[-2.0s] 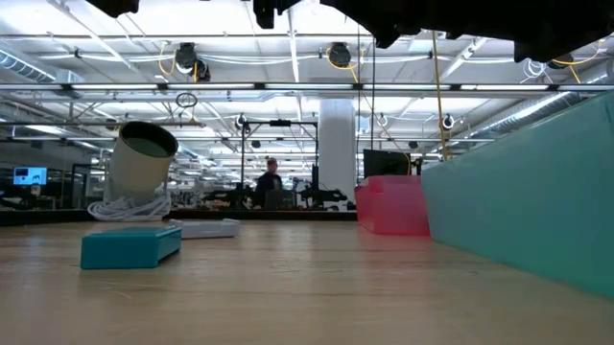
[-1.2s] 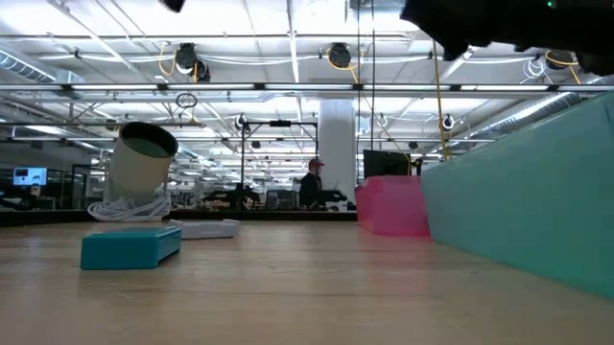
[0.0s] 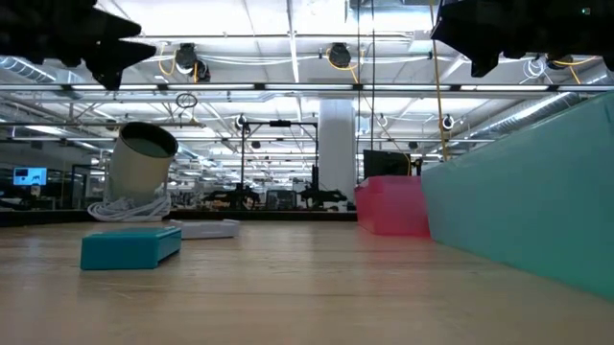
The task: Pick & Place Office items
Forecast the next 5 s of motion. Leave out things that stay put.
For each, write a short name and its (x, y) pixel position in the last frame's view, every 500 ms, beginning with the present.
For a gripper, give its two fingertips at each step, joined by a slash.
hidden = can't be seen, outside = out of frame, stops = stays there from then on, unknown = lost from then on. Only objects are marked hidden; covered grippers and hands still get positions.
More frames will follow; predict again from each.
dark blue box: (449, 5) (451, 4) (467, 11) (494, 39) (524, 95) (530, 99) (530, 97) (530, 93) (532, 90) hidden hidden
robot's left gripper: (157, 47)/(142, 27) (148, 81)/(136, 67) (152, 88)/(140, 72) stops
robot's right gripper: (443, 12)/(435, 26) (444, 10)/(436, 24) outside/(448, 11) (506, 38)/(481, 61) (540, 111)/(512, 128) (550, 119)/(519, 135) (551, 119)/(518, 135) (554, 113)/(514, 134) (555, 104)/(510, 132) (556, 96)/(506, 128) (554, 82)/(502, 119)

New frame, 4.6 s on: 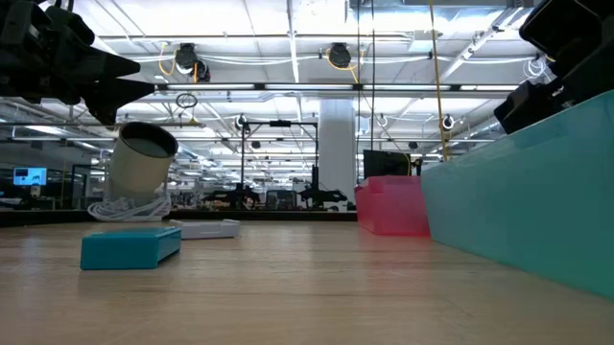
white box: (204, 228) (204, 228) (204, 228) (204, 228) (204, 228) (204, 228) (208, 229) (214, 230) (218, 231) (221, 230) (224, 229)
robot's left gripper: (153, 88)/(139, 68) (153, 87)/(139, 68) (153, 87)/(139, 68) (151, 62)/(134, 36) (157, 84)/(143, 51) (185, 139)/(183, 122) (192, 219)/(199, 224) (202, 239)/(206, 250) (207, 242)/(208, 249) (211, 241)/(213, 248) (215, 234)/(211, 242)
robot's right gripper: (555, 88)/(504, 123) (554, 82)/(502, 119) (547, 45)/(493, 88) outside outside/(478, 6) outside/(478, 14) outside/(468, 43) stops

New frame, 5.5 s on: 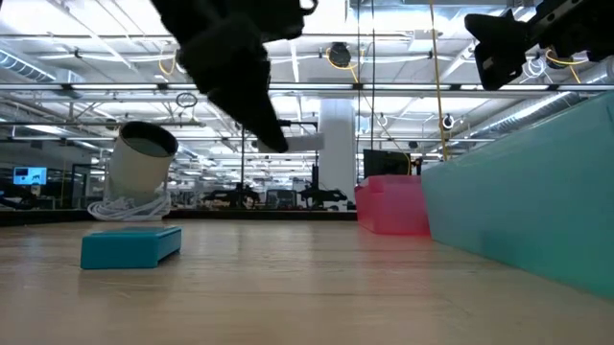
white box: (291, 143) (384, 8) (384, 19) (383, 25) (381, 27) (384, 26) (424, 11) (486, 32) (514, 93) hidden hidden
robot's left gripper: (282, 150)/(282, 154) (372, 39)/(373, 1) (374, 37)/outside (370, 50)/(373, 13) (370, 52)/(374, 14) (334, 75)/(331, 21) (304, 66)/(305, 32) (238, 51)/(229, 11) (202, 65)/(190, 34) (202, 71)/(189, 41) (202, 71)/(190, 43)
robot's right gripper: outside/(466, 21) (486, 32)/(450, 60) (444, 52)/(415, 51) (403, 32)/(382, 24) (405, 34)/(398, 30) (401, 29)/(396, 29) (435, 5)/(429, 11) (498, 14)/(489, 21) (531, 94)/(520, 99) (537, 137)/(527, 140) (538, 135)/(526, 139)

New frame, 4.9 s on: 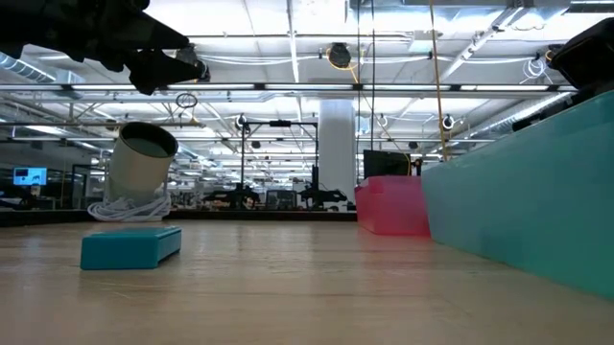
small teal box: (131, 247) (131, 247) (131, 247) (131, 247) (131, 247) (131, 247) (159, 243) (206, 235) (193, 236) (184, 237) (184, 237)
robot's left gripper: (202, 71)/(190, 42) (202, 71)/(190, 43) (202, 67)/(190, 31) (203, 66)/(198, 12) (206, 81)/(201, 29) (199, 149)/(160, 111) (187, 226)/(167, 231) (227, 218)/(243, 213) (236, 228)/(231, 231) (217, 165)/(198, 153) (167, 209)/(150, 207)
robot's right gripper: (538, 138)/(527, 141) (537, 108)/(517, 118) (531, 55)/(510, 72) outside/(504, 17) outside/(497, 33) outside/(497, 37) outside/(497, 37) outside/(497, 37) outside/(497, 37) (543, 3)/(497, 42) (544, 5)/(497, 43)

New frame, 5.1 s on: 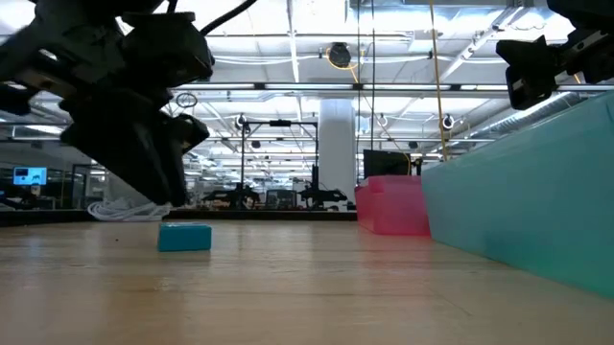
small teal box: (184, 237) (184, 237) (225, 232) (248, 230) (261, 229) (261, 229) (261, 229) (258, 228) (240, 228) (218, 228) (212, 229)
robot's left gripper: (182, 203)/(168, 201) (195, 203)/(183, 204) (217, 226)/(211, 228) (237, 224)/(247, 218) (278, 186)/(284, 182) (269, 198)/(265, 205) (269, 225)/(259, 238) (264, 249)/(270, 255) (265, 239)/(274, 243) (232, 229)/(237, 231) (226, 232)/(229, 234)

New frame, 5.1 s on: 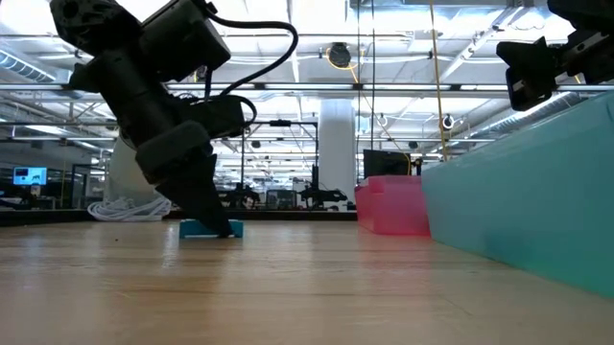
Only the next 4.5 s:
small teal box: (211, 229) (207, 229) (207, 229) (209, 228) (211, 228) (211, 228) (216, 227) (246, 206) (298, 131) (349, 57)
robot's left gripper: (225, 232)/(228, 235) (204, 243)/(203, 247) (169, 239)/(163, 243) (183, 228)/(184, 232) (193, 221)/(189, 230) (204, 224)/(197, 234) (203, 235)/(196, 244) (239, 211)/(241, 212) (334, 81)/(338, 47) (334, 78)/(338, 41)
robot's right gripper: (544, 7)/(497, 45) (544, 8)/(497, 46) (544, 9)/(497, 47) (544, 9)/(497, 47) (544, 9)/(497, 47) (544, 9)/(497, 47) (544, 8)/(497, 46) (543, 7)/(497, 45) (502, 51)/(473, 70) (418, 61)/(406, 56)

